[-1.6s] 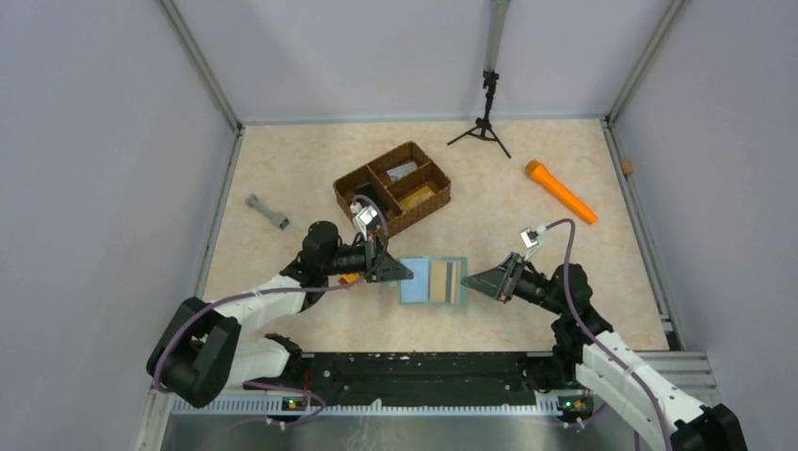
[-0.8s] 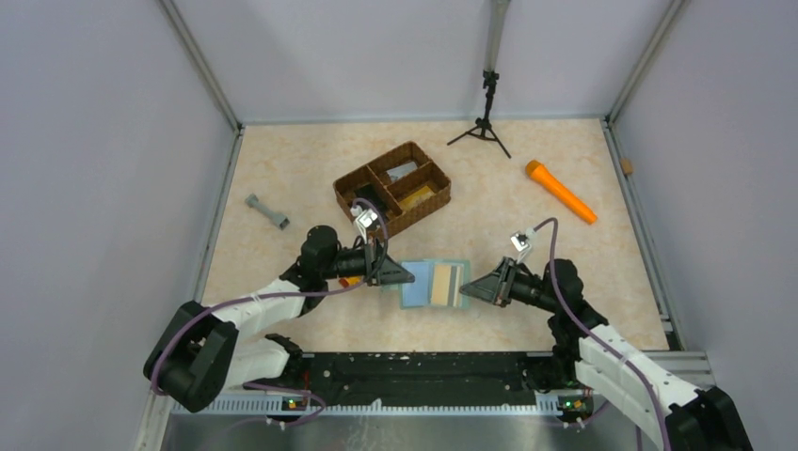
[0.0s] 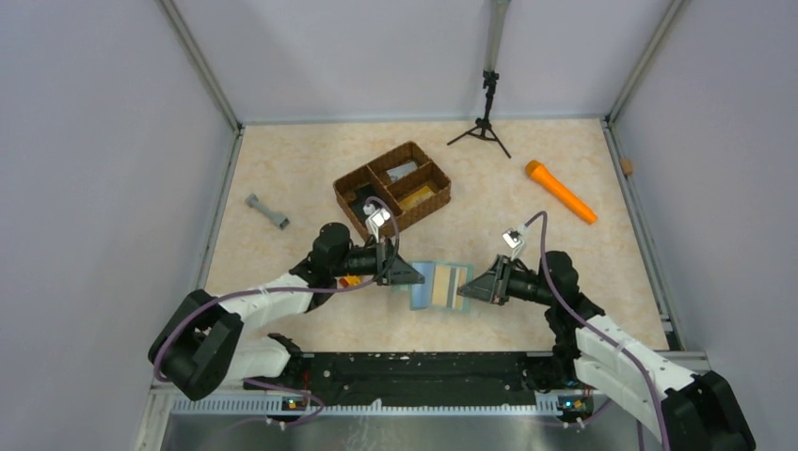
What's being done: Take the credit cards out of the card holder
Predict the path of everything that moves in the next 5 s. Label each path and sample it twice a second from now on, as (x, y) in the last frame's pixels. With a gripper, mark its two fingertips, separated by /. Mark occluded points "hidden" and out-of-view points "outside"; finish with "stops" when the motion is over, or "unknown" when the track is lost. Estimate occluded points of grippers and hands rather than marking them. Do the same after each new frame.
green card holder: (440, 285) (436, 281) (432, 277) (432, 276) (440, 277) (435, 277) (425, 277) (426, 276) (433, 274) stops
gold card with dark stripe: (449, 287) (443, 283) (438, 279) (437, 276) (438, 276) (426, 276) (412, 276) (412, 276) (419, 275) stops
robot's left gripper: (424, 279)/(424, 279) (431, 277)/(431, 277) (421, 276)/(428, 276) (414, 277)/(425, 277) (434, 281)/(445, 281) (424, 282)/(440, 283) (422, 284)/(422, 284) (421, 284)/(421, 284) (432, 285)/(433, 285) stops
robot's right gripper: (458, 289)/(458, 289) (451, 288)/(451, 288) (450, 282)/(450, 282) (453, 278)/(453, 278) (449, 281)/(449, 281) (446, 278)/(446, 278) (446, 278)/(446, 278) (454, 272)/(464, 272) (433, 271)/(438, 272) stops

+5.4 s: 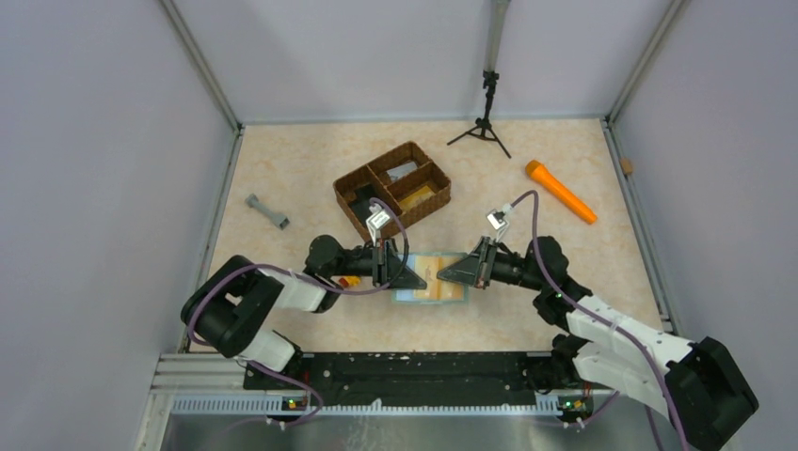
gold card with dark stripe: (425, 278) (425, 278) (425, 277) (425, 277) (427, 278) (429, 280) (430, 282) (432, 284) (433, 284) (435, 284) (440, 283)
robot's right gripper: (438, 273)/(438, 273) (441, 273)/(441, 273) (441, 276)/(441, 276) (439, 277)/(439, 278) (439, 277)/(440, 277) (434, 279)/(434, 279) (437, 282)/(437, 282) (439, 284)/(439, 284) (441, 288)/(441, 288) (446, 286)/(446, 286) (449, 287)/(449, 287)

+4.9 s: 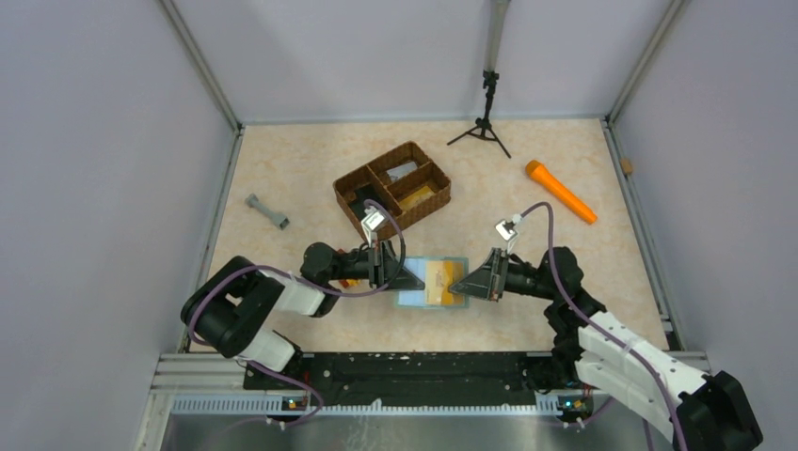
green card holder: (431, 283) (434, 285) (402, 244) (342, 221) (337, 222) (340, 223) (348, 228) (355, 232) (378, 242) (408, 254) (432, 262)
gold card with dark stripe: (440, 283) (441, 285) (461, 260) (458, 226) (433, 190) (423, 185) (420, 190) (417, 196) stops
gold credit card: (450, 283) (453, 285) (419, 240) (357, 214) (352, 214) (356, 216) (363, 221) (371, 226) (397, 237) (429, 251) (454, 261)
robot's left gripper: (425, 284)/(425, 284) (426, 286)/(426, 286) (397, 245)/(397, 245) (342, 222)/(342, 222) (335, 224)/(336, 223) (336, 224)/(337, 224) (336, 225)/(336, 225) (346, 231)/(346, 231) (388, 248)/(388, 248) (411, 255)/(411, 255) (422, 265)/(422, 265)
robot's right gripper: (449, 287)/(449, 286) (446, 285)/(446, 285) (467, 261)/(467, 261) (459, 228)/(459, 228) (435, 195)/(435, 195) (423, 184)/(423, 184) (420, 176)/(423, 187) (428, 183)/(443, 199) (441, 241)/(457, 242) (450, 261)/(456, 258) (458, 261)/(458, 261)

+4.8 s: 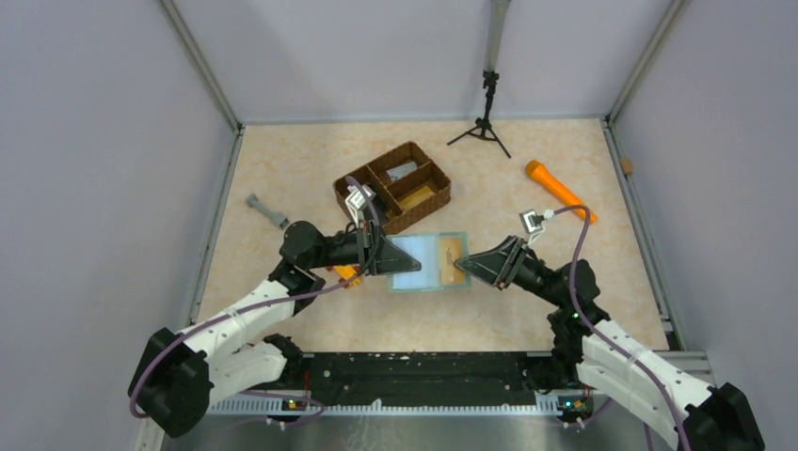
green card holder: (428, 262) (442, 262) (452, 263) (447, 265) (443, 267) (438, 269) (431, 266) (429, 264) (432, 265) (437, 263) (442, 261)
gold credit card: (451, 260) (460, 261) (466, 262) (461, 264) (457, 266) (452, 266) (448, 265) (446, 263) (443, 264) (435, 263) (426, 262)
robot's left gripper: (421, 264)/(420, 264) (404, 260)/(416, 260) (413, 270)/(419, 270) (447, 271)/(453, 272) (443, 268)/(446, 268) (443, 272)/(444, 272) (438, 266)/(438, 266) (436, 265)/(436, 265) (437, 267)/(437, 267) (432, 265)/(432, 265) (419, 263)/(419, 263)
robot's right gripper: (456, 260)/(455, 259) (464, 259)/(464, 259) (473, 260)/(473, 260) (468, 262)/(468, 262) (465, 263)/(465, 263) (459, 266)/(459, 266) (455, 263)/(455, 263) (452, 263)/(452, 263) (453, 265)/(453, 266) (455, 267)/(455, 267) (463, 263)/(463, 263)

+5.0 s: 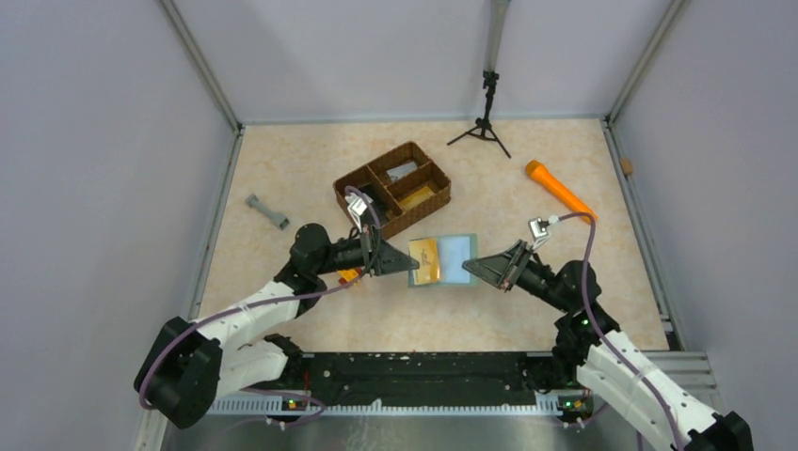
green card holder: (443, 260) (480, 243) (505, 236) (550, 232) (554, 234) (481, 256) (452, 266) (442, 276) (436, 277) stops
gold credit card: (425, 262) (413, 219) hidden hidden hidden (415, 197) stops
robot's left gripper: (418, 262)/(418, 262) (408, 226)/(408, 226) (411, 171)/(411, 171) (411, 186)/(411, 186) (408, 177)/(416, 193) (387, 189)/(408, 202) (363, 254)/(387, 263) (387, 271)/(406, 278) (386, 275)/(396, 276) (395, 272)/(403, 273) (392, 266)/(399, 267)
robot's right gripper: (464, 262)/(464, 262) (494, 246)/(494, 246) (515, 240)/(515, 240) (567, 239)/(567, 239) (566, 240)/(566, 240) (491, 254)/(491, 254) (461, 270)/(461, 270) (449, 273)/(463, 271) (434, 269)/(441, 267) (424, 279)/(429, 278) (421, 265)/(421, 265)

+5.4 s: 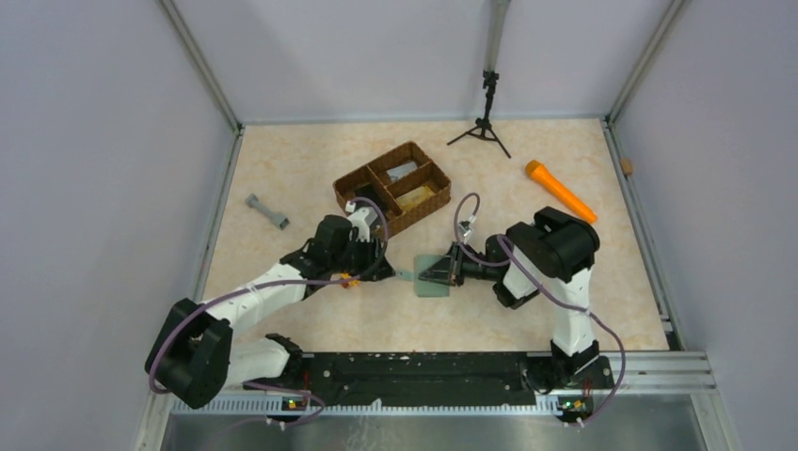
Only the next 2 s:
robot's left gripper: (386, 271)/(394, 272) (349, 246)/(376, 246) (281, 223)/(316, 213) (257, 240)/(288, 226) (271, 221)/(303, 214)
robot's right gripper: (420, 275)/(420, 275) (425, 243)/(425, 243) (494, 199)/(523, 201) (546, 224)/(576, 230) (544, 218)/(577, 225)

